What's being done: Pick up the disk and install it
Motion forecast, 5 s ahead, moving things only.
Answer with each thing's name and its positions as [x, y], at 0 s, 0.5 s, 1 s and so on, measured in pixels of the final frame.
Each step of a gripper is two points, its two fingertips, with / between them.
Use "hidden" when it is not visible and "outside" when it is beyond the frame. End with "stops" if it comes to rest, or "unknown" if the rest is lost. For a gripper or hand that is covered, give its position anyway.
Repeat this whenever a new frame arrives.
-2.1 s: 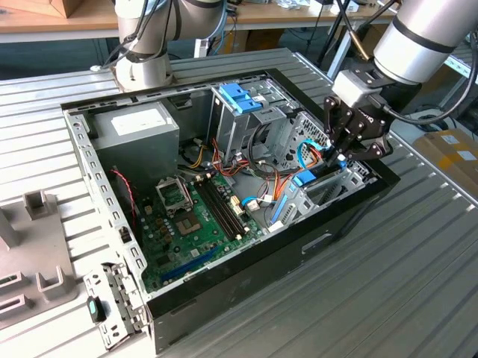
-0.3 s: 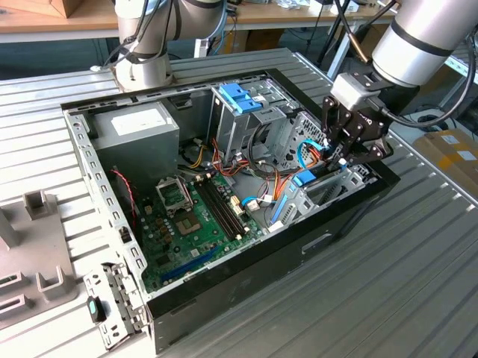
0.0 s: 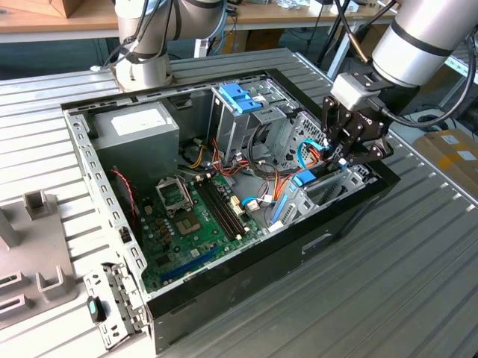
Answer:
black two-finger gripper: [320, 160]/[327, 169] [321, 158]/[329, 167] [323, 155]/[331, 164] [325, 152]/[333, 161] [327, 152]/[334, 159] [329, 151]/[335, 157] [332, 151]/[336, 155] [334, 150]/[337, 153] [335, 149]/[338, 152] stops

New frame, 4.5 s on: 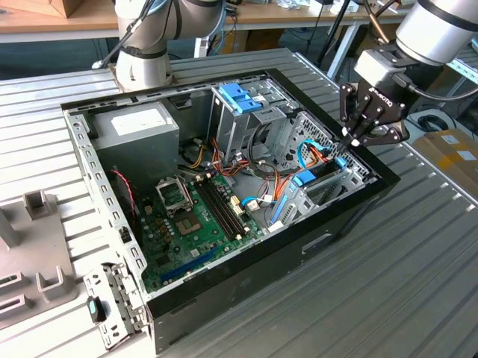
black two-finger gripper: [337, 148]/[340, 151] [336, 147]/[339, 150] [336, 145]/[339, 148] [335, 143]/[338, 146] [335, 142]/[338, 145] [333, 142]/[336, 145] [331, 142]/[334, 145] [329, 141]/[334, 147] [325, 137]/[337, 150] [323, 138]/[336, 153] [318, 142]/[333, 156]

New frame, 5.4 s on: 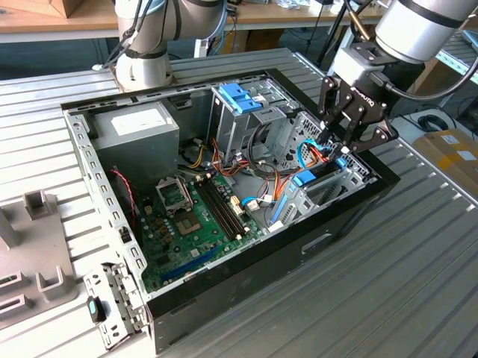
black two-finger gripper: [317, 144]/[331, 158] [316, 145]/[330, 160] [316, 147]/[328, 159] [319, 151]/[325, 157] [320, 153]/[323, 156] [320, 153]/[324, 156] [321, 156]/[324, 159] [321, 158]/[324, 161] stops

